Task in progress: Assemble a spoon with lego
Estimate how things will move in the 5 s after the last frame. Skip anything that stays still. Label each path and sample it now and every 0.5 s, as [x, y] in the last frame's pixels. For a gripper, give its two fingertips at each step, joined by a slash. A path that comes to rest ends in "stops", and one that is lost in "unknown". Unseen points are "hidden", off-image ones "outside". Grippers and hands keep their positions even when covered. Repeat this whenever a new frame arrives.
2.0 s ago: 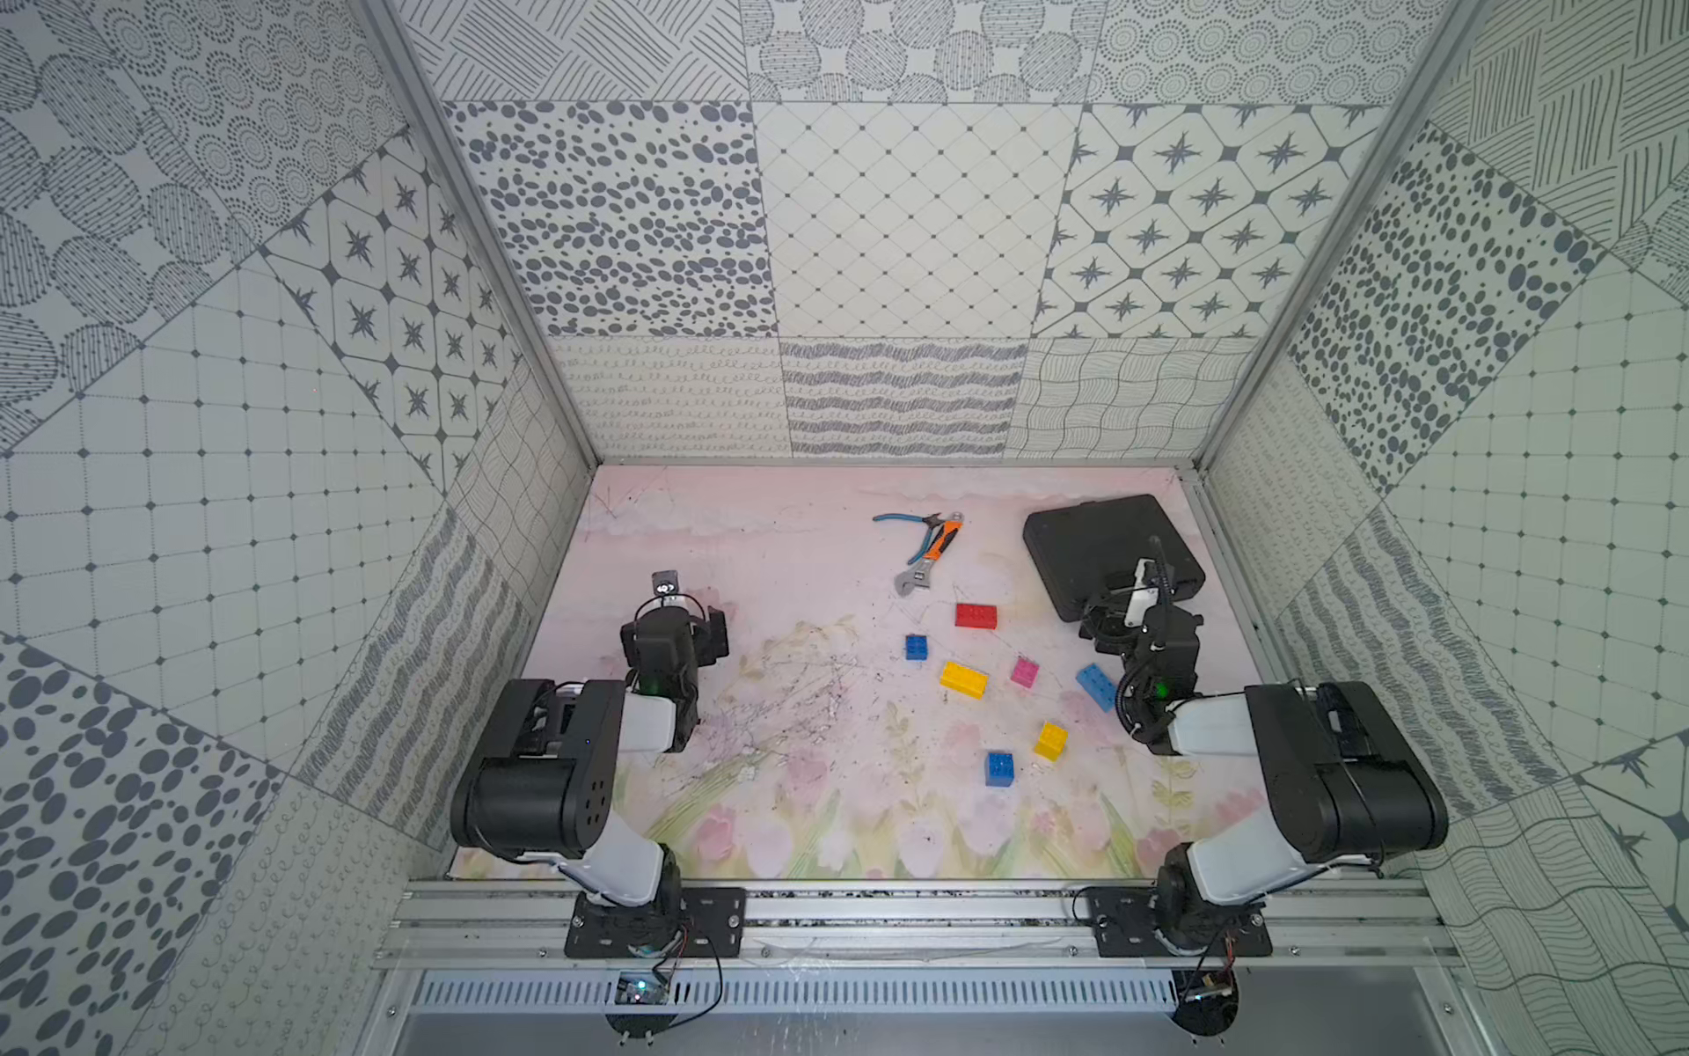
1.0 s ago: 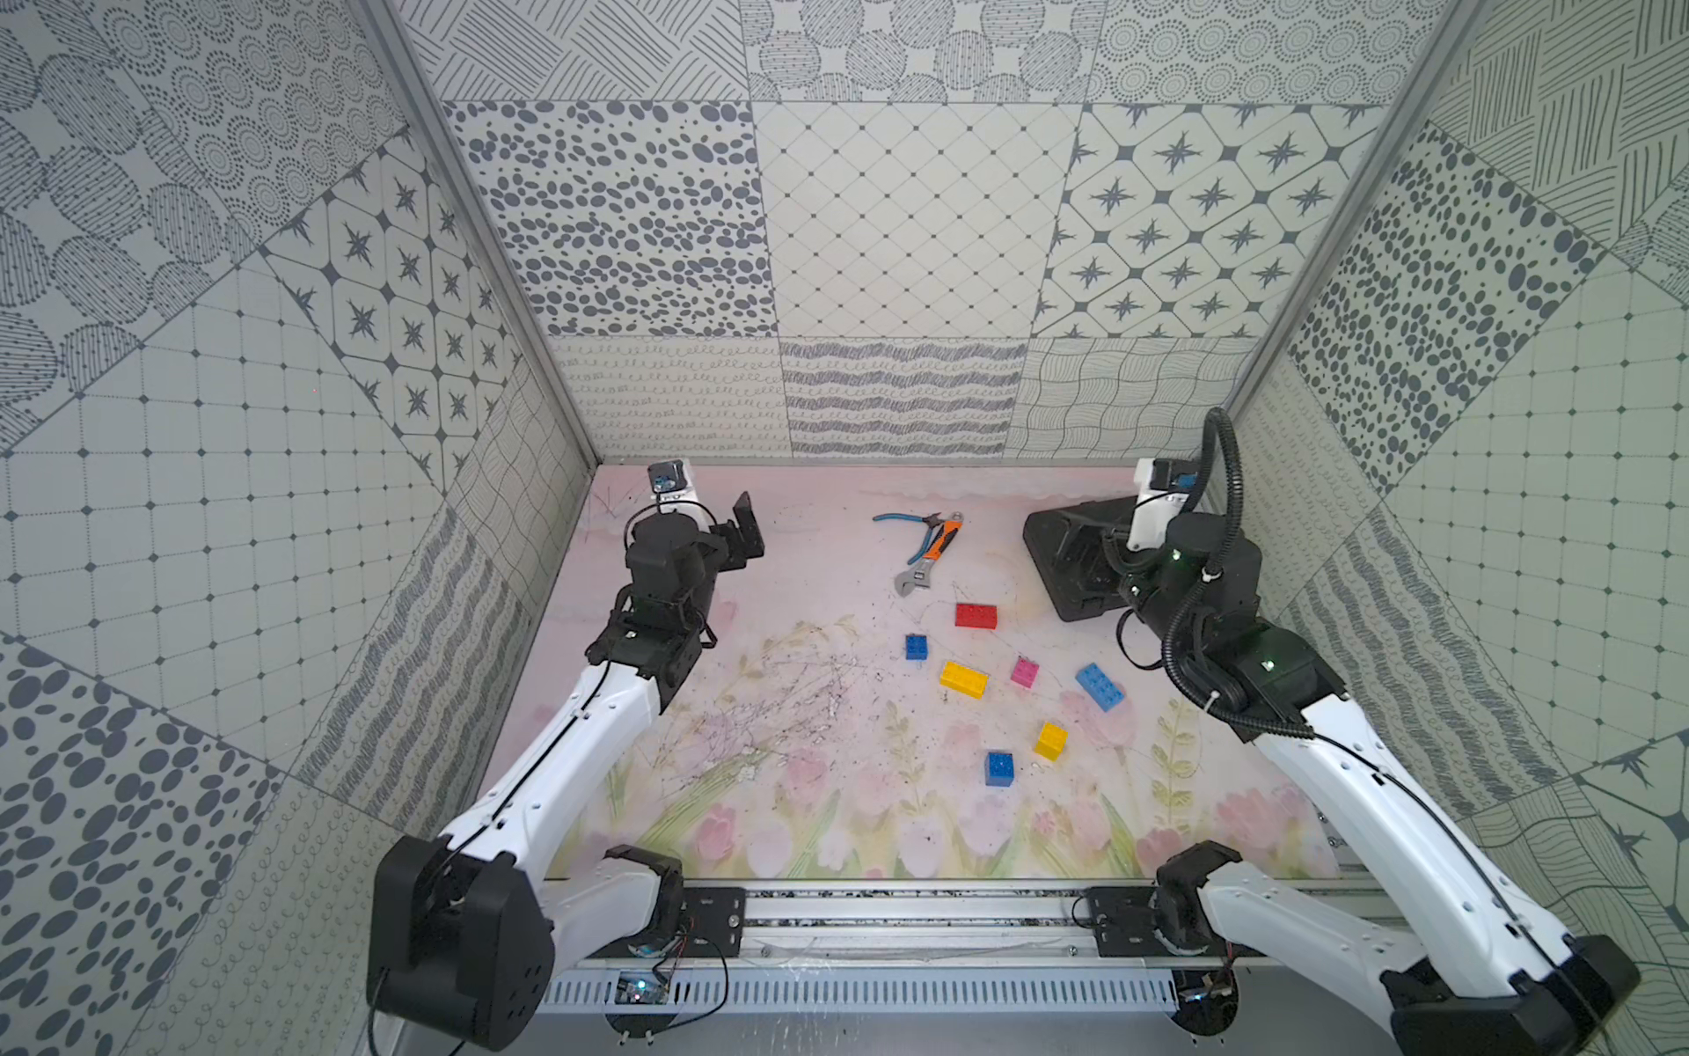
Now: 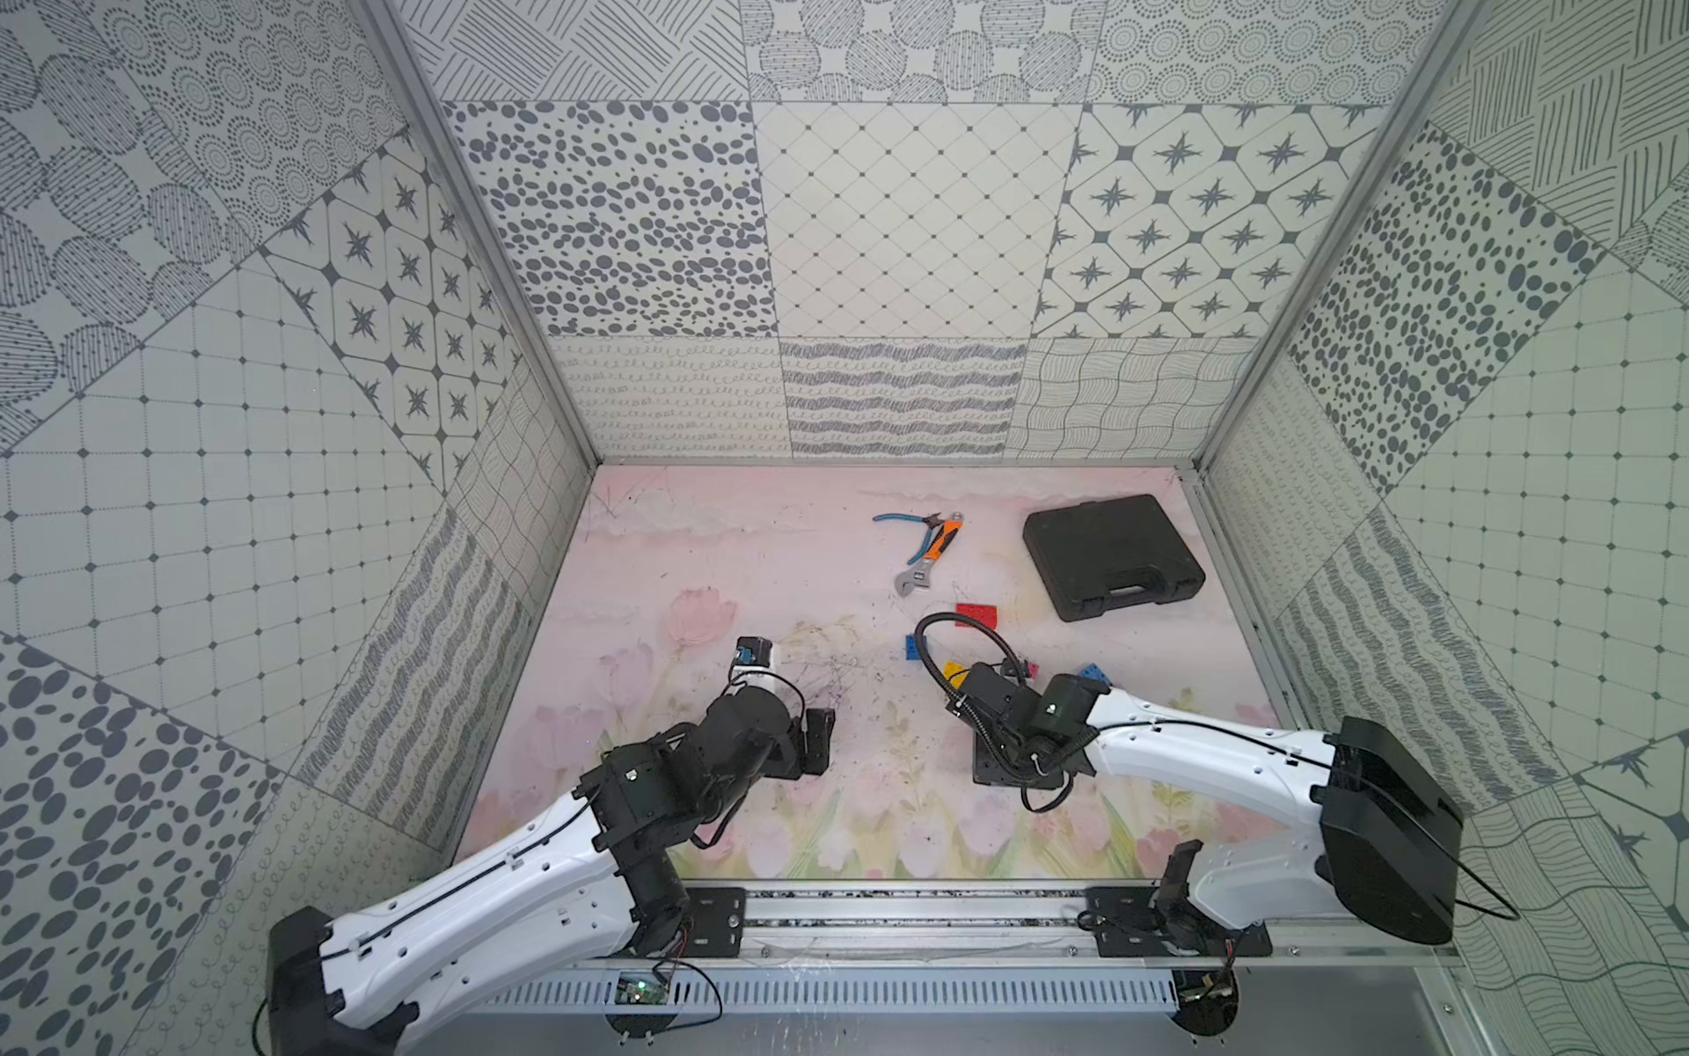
robot's left gripper: [764, 710]/[832, 716] [747, 716]/[816, 717] [726, 720]/[796, 720] [719, 727]/[788, 727] [764, 737]/[829, 743] [791, 730]/[852, 737] [789, 727]/[849, 735] [781, 731]/[841, 738] [781, 744]/[834, 750] [776, 757]/[819, 760] [768, 761]/[811, 764]
robot's right gripper: [981, 763]/[1019, 766] [981, 771]/[1003, 772] [904, 760]/[926, 759] [867, 760]/[929, 756] [1045, 717]/[1110, 740] [1028, 731]/[1072, 747] [1032, 737]/[1063, 748] [1040, 741]/[1063, 747] [917, 716]/[940, 714] [884, 757]/[907, 754] [882, 761]/[906, 759]

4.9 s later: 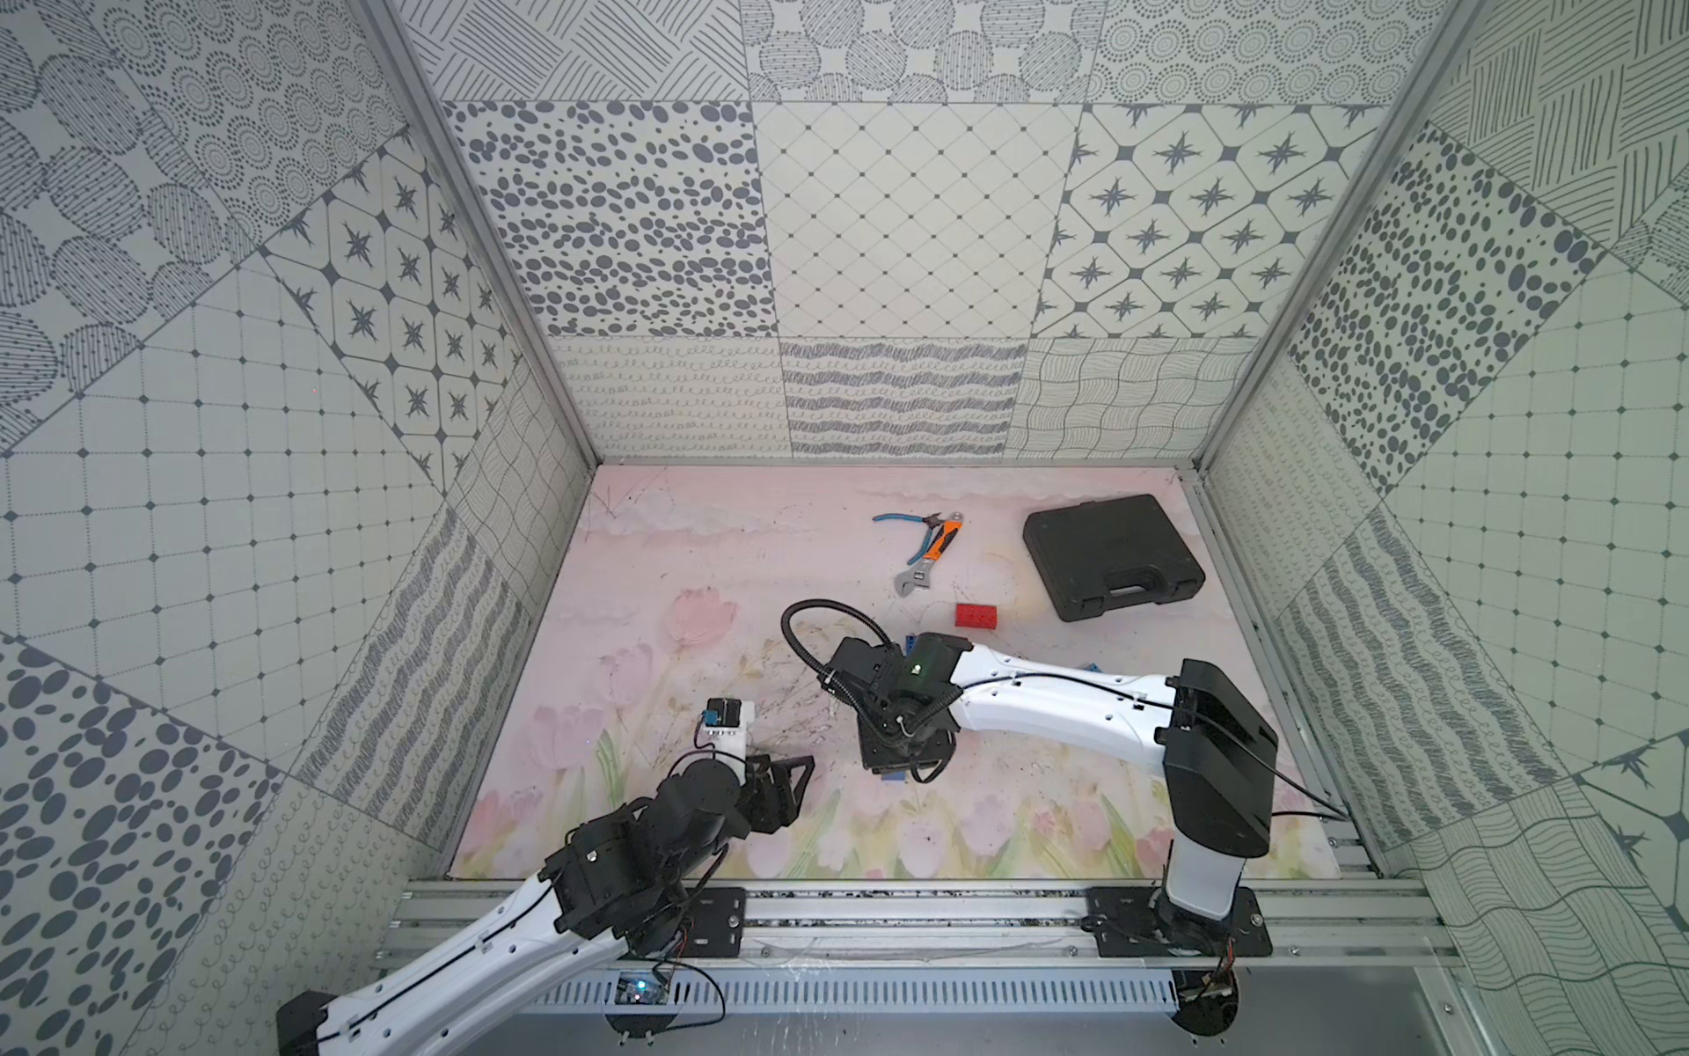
robot's left gripper: [770, 759]/[811, 762] [766, 764]/[808, 767] [761, 764]/[804, 767] [754, 766]/[797, 769] [750, 767]/[797, 770] [744, 757]/[801, 763] [857, 635]/[919, 666] [992, 609]/[1006, 660] [973, 655]/[966, 706] [983, 659]/[970, 704] [980, 670]/[974, 690]
robot's right gripper: [880, 760]/[903, 758] [886, 758]/[909, 756] [882, 758]/[905, 756] [880, 761]/[903, 758] [880, 761]/[903, 758] [853, 755]/[921, 745] [1017, 614]/[1081, 637] [1046, 610]/[1098, 641] stops

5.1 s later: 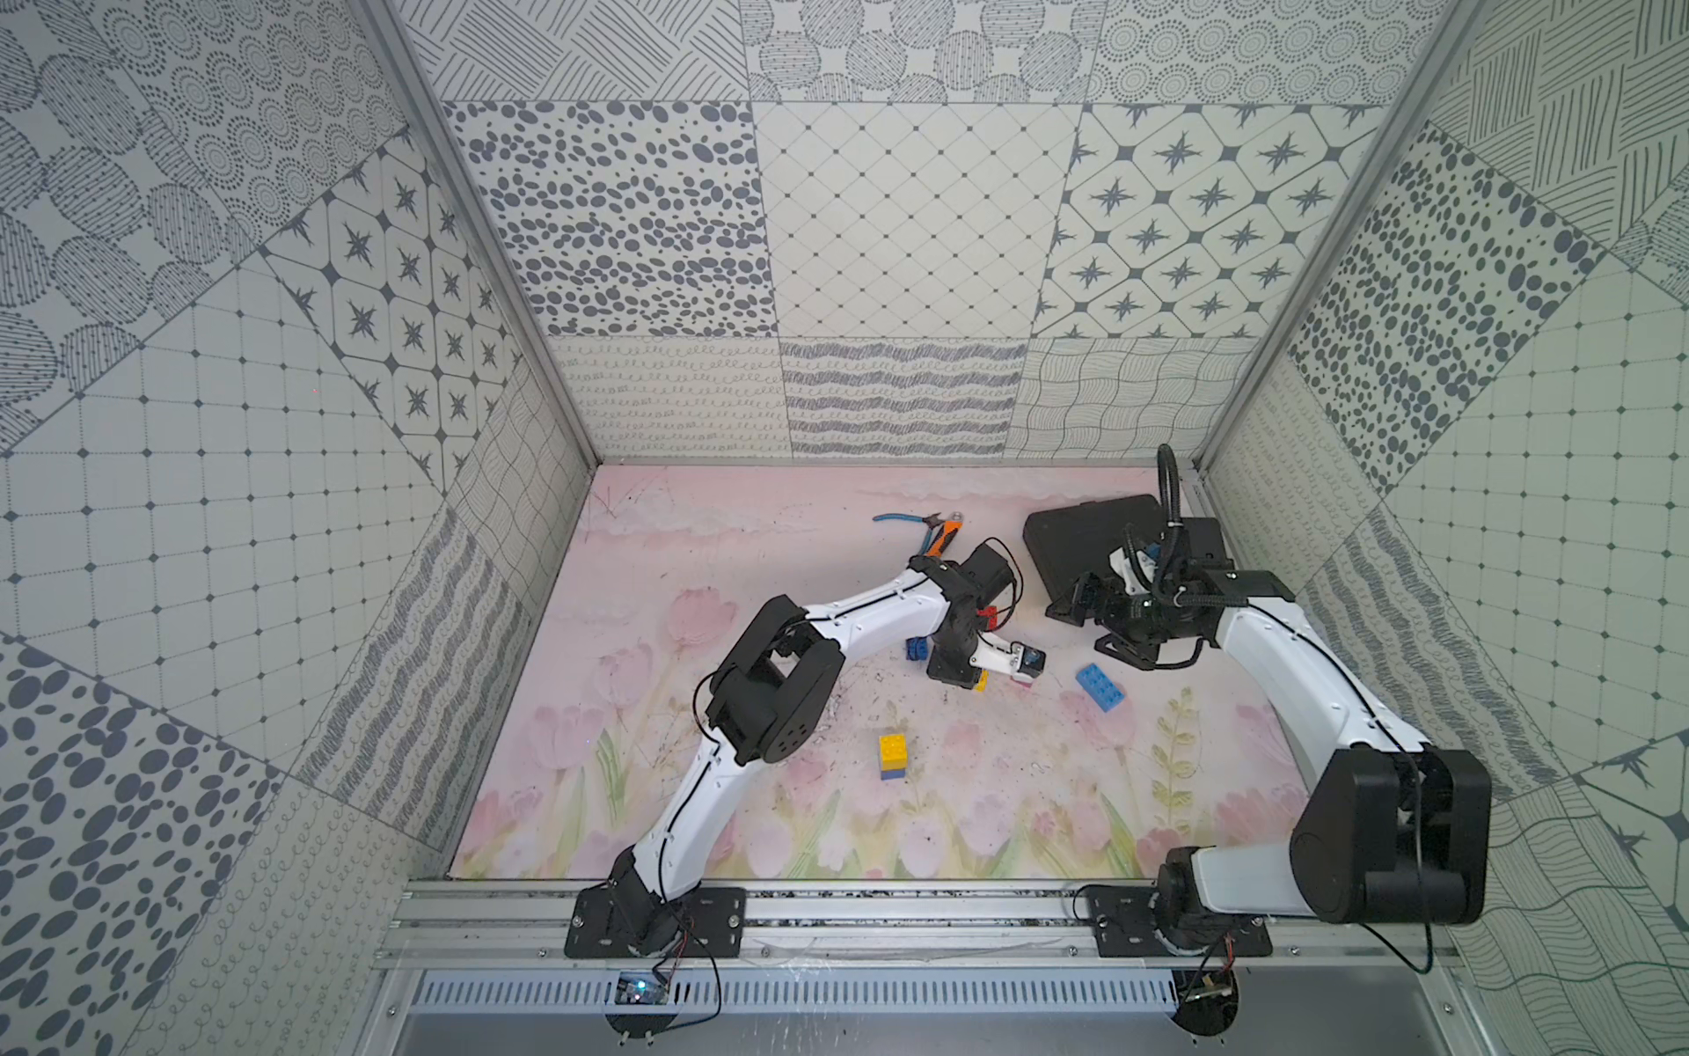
long yellow lego brick: [963, 676] [961, 646] [932, 680] [899, 727] [892, 746] stops
robot's left gripper: [980, 671]/[975, 689] [977, 639]/[974, 661] [914, 686]/[917, 710] [891, 712]/[898, 736] [893, 727]/[900, 750] stops
robot's right gripper: [1049, 612]/[1094, 644] [1049, 610]/[1093, 642] [996, 664]/[1044, 687] [992, 681]/[1043, 703] stops

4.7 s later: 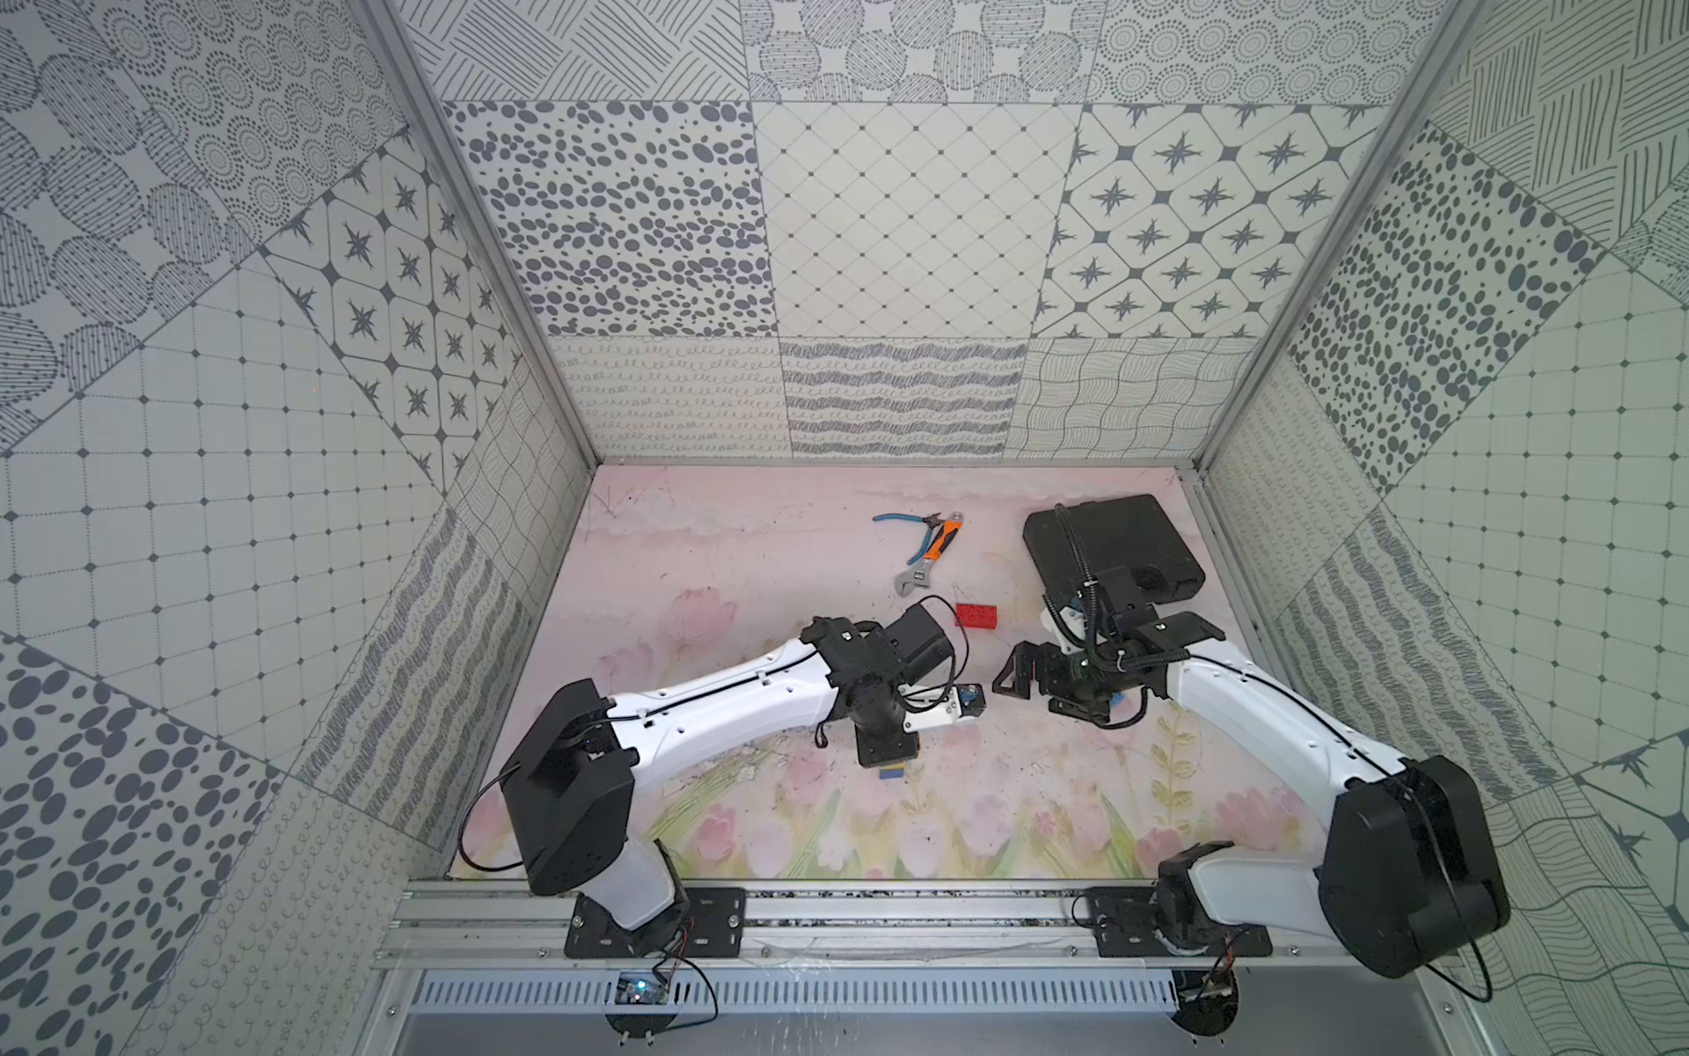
robot's left gripper: [902, 732]/[905, 756] [896, 736]/[899, 759] [899, 734]/[903, 758] [899, 737]/[902, 761] [896, 721]/[903, 765] [891, 663]/[912, 724] [792, 643]/[847, 662] [769, 656]/[830, 660] [759, 658]/[821, 662] stops
robot's right gripper: [994, 688]/[1046, 707] [994, 688]/[1047, 706] [995, 688]/[1047, 706] [996, 688]/[1048, 706] [996, 689]/[1048, 707] [1002, 657]/[1056, 673] [977, 641]/[1031, 630] [973, 637]/[1007, 602] [970, 629]/[997, 592] [969, 617]/[990, 589] [969, 627]/[988, 602]

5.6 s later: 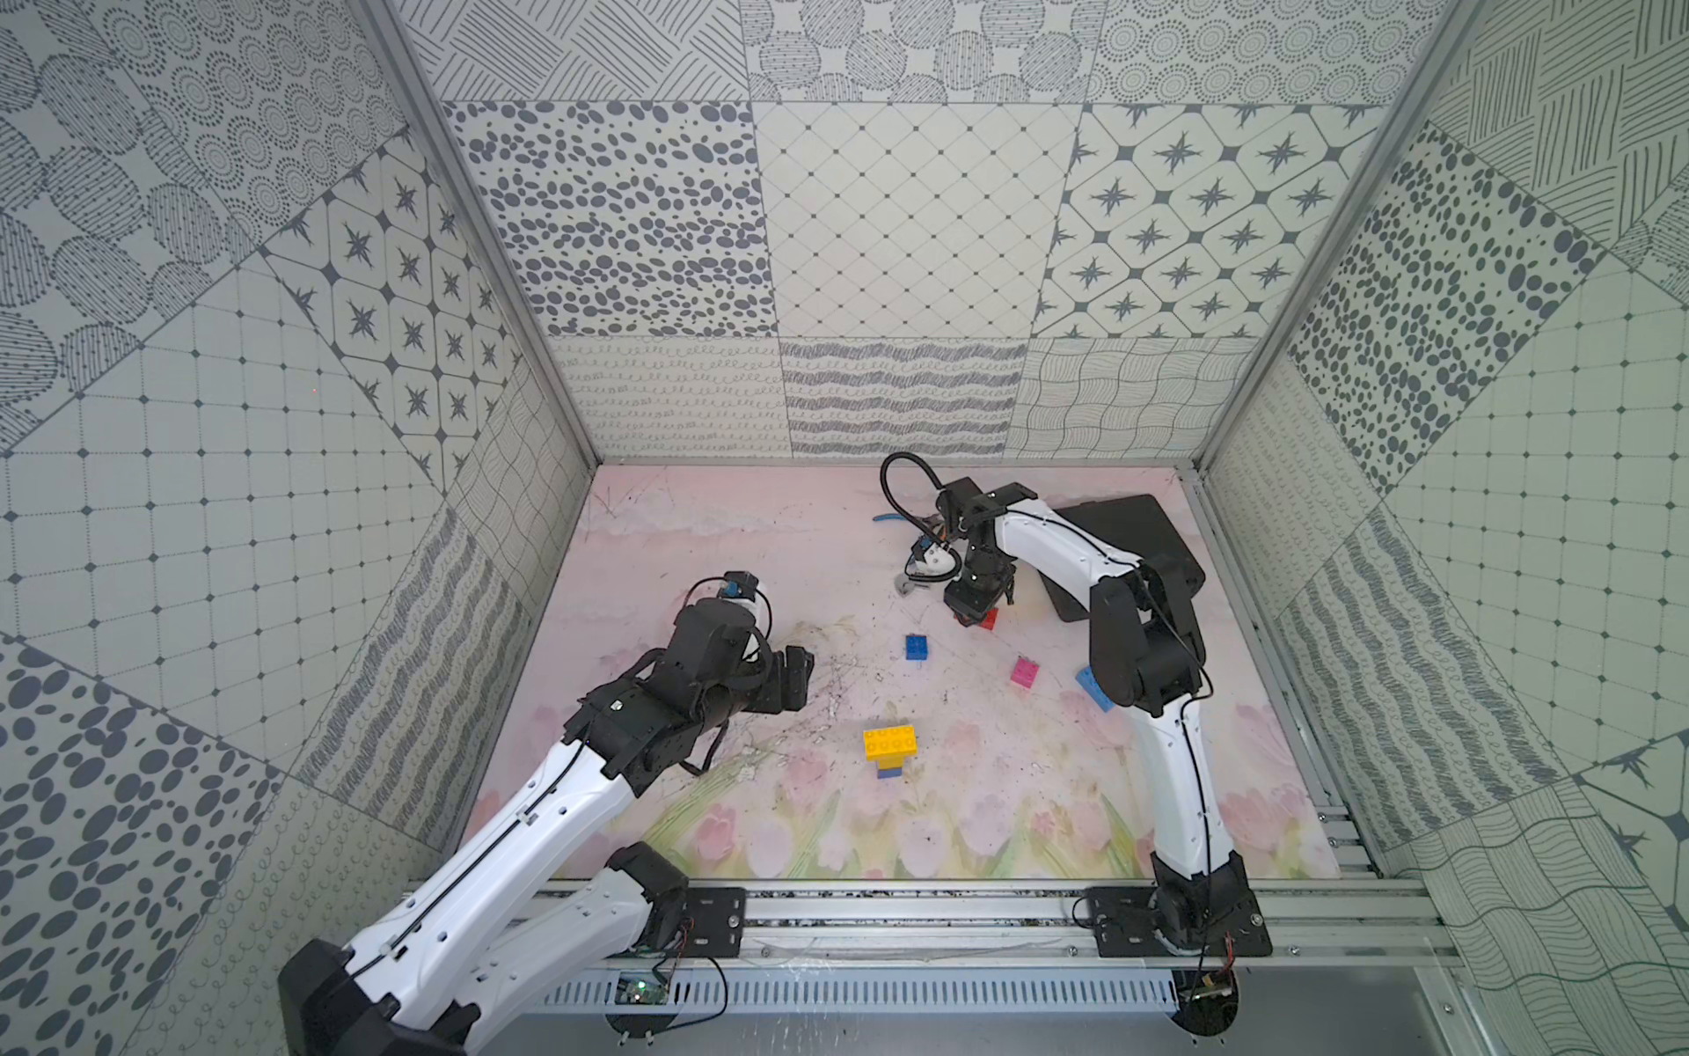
long red lego brick: [976, 612] [982, 605] [963, 611] [918, 652] [899, 698] [884, 726] [880, 733] stops
robot's left gripper: [750, 657]/[812, 661] [749, 658]/[810, 662] [738, 669]/[800, 672] [732, 710]/[792, 705] [714, 748]/[771, 731] [700, 760]/[755, 736] stops
robot's right gripper: [965, 622]/[980, 602] [971, 621]/[981, 609] [964, 593]/[975, 577] [918, 671]/[925, 649] [902, 720]/[906, 696] [884, 747]/[886, 723] stops

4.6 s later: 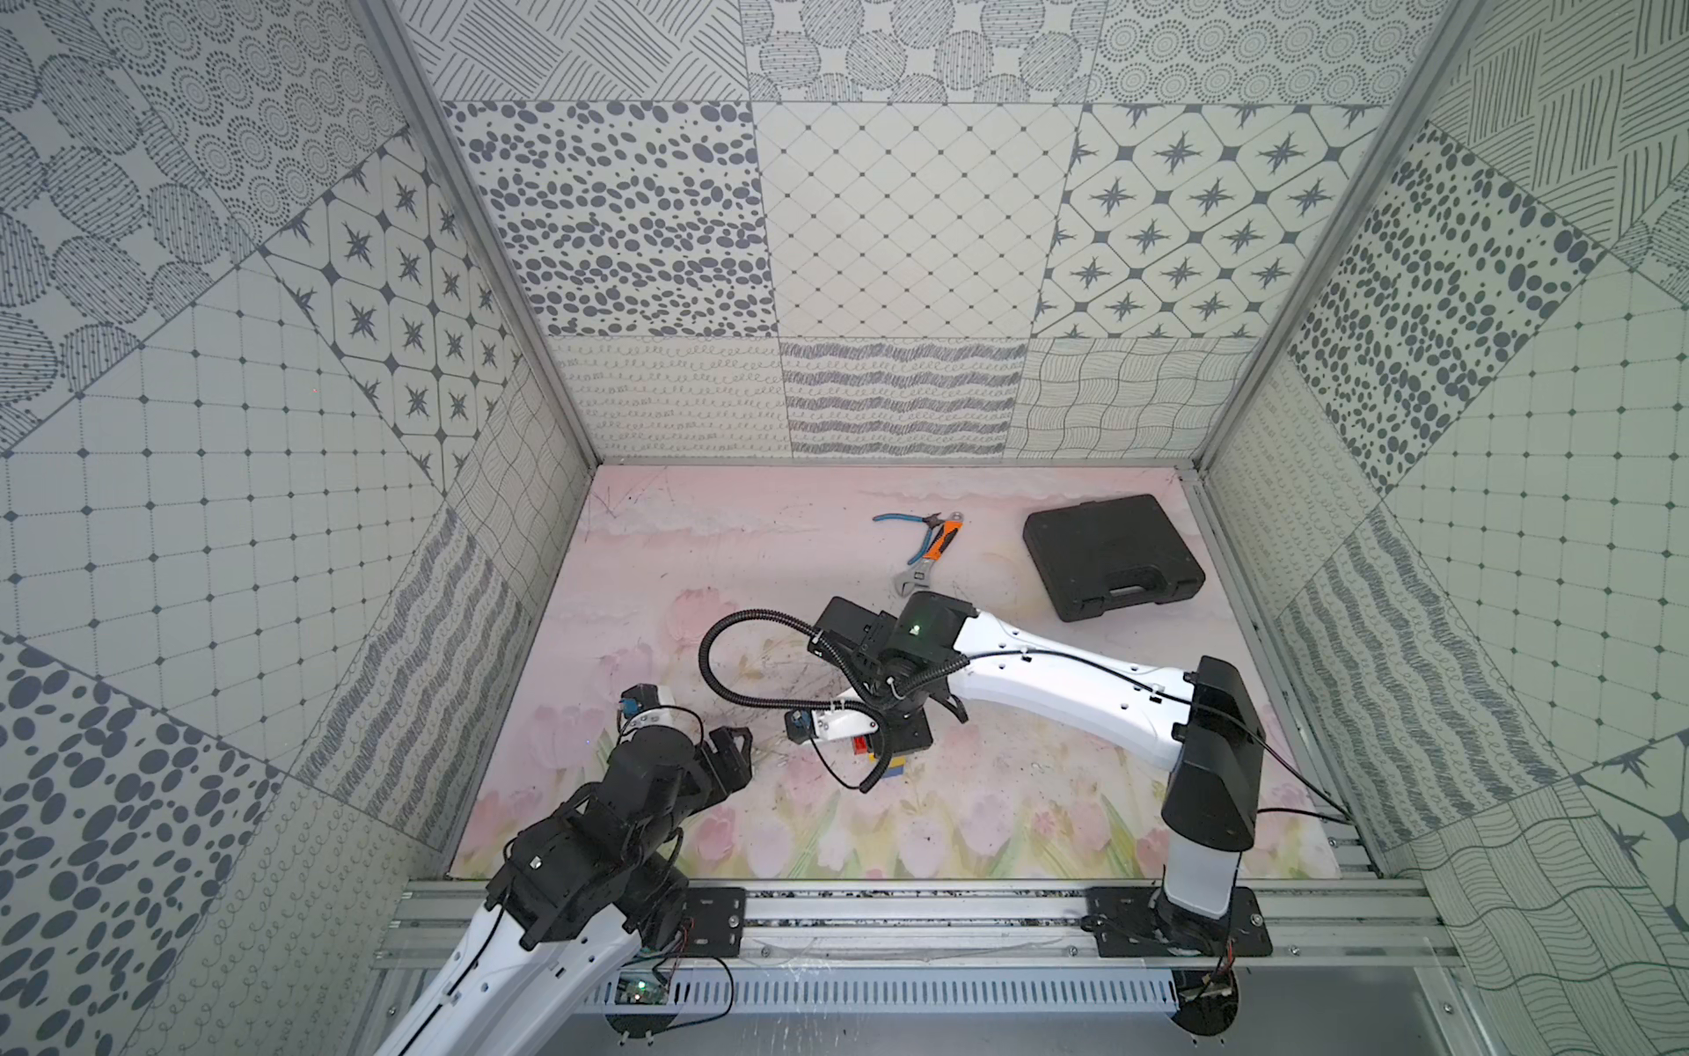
robot's right gripper: [881, 748]/[875, 724] [884, 751]/[878, 727] [883, 751]/[877, 728] [883, 750]/[876, 728] [883, 751]/[876, 728] [879, 753]/[873, 730] [881, 752]/[877, 729] [881, 752]/[877, 729] [876, 753]/[873, 730] [883, 754]/[880, 724] [897, 749]/[897, 683]

